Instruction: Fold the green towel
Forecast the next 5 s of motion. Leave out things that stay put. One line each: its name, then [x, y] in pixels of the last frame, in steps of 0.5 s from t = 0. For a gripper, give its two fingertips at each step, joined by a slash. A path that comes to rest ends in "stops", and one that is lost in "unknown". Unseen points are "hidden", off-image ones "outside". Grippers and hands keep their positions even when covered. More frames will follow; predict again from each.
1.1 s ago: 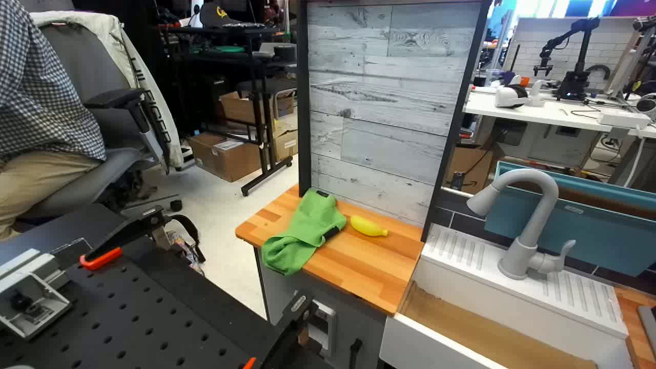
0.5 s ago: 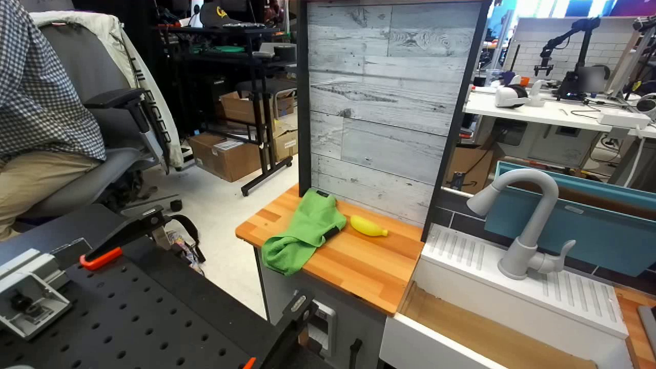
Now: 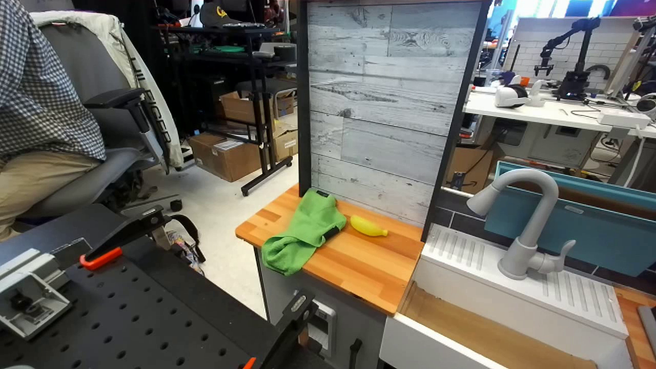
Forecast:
gripper: outside [301, 62]/[272, 73] [339, 144]/[314, 135] [341, 206]/[318, 186] [330, 231]/[307, 208] [324, 247]/[301, 225] [319, 268]/[296, 245] [322, 273]/[307, 258] [318, 262]/[316, 261] [319, 260]/[319, 260] [321, 245]/[321, 245]

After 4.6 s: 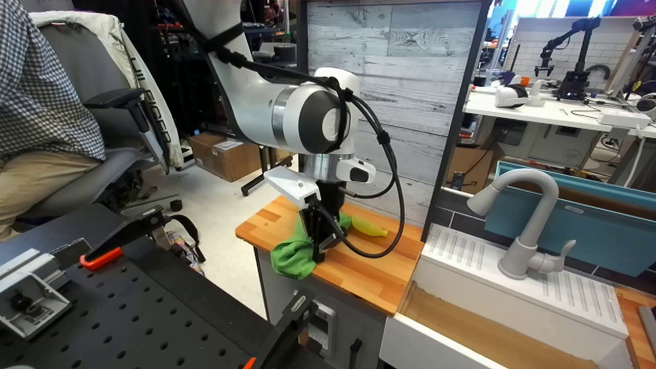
green towel: [308, 238] [310, 231] [311, 221] [310, 203] [310, 197] [315, 209] [316, 212] [317, 213] [320, 214] stops
gripper: [319, 260]/[319, 259] [321, 240]/[321, 239] [316, 208]/[316, 207] [313, 177]/[313, 177] [316, 166]/[316, 166] [323, 191]/[323, 191] [329, 208]/[329, 208] [329, 212]/[328, 211] [333, 215]/[325, 205] [336, 217]/[322, 200] [338, 209]/[323, 193]

